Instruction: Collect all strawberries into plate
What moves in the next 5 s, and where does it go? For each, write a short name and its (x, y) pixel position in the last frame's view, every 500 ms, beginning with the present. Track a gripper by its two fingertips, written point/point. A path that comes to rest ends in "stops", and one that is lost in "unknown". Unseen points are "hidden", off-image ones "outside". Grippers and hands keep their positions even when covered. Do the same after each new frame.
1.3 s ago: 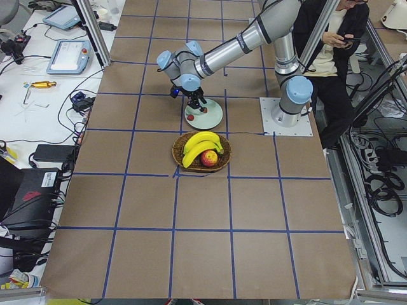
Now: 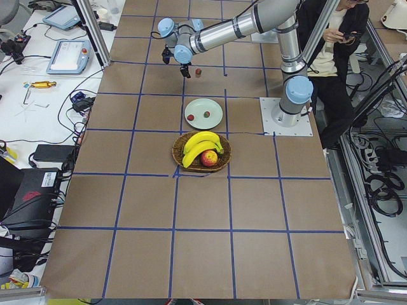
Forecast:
red strawberry: (198, 72) (198, 72) (198, 72) (198, 72) (198, 80) (198, 88) (203, 97) (210, 107) (216, 115) stops
robot's left gripper: (190, 78)/(190, 66) (193, 74)/(194, 63) (197, 74)/(197, 67) (200, 74)/(200, 69) (198, 72)/(198, 67) (198, 88)/(199, 84) (201, 105)/(202, 101) (197, 108)/(200, 97) (181, 93)/(184, 82) (178, 69)/(180, 58) (194, 53)/(195, 41)

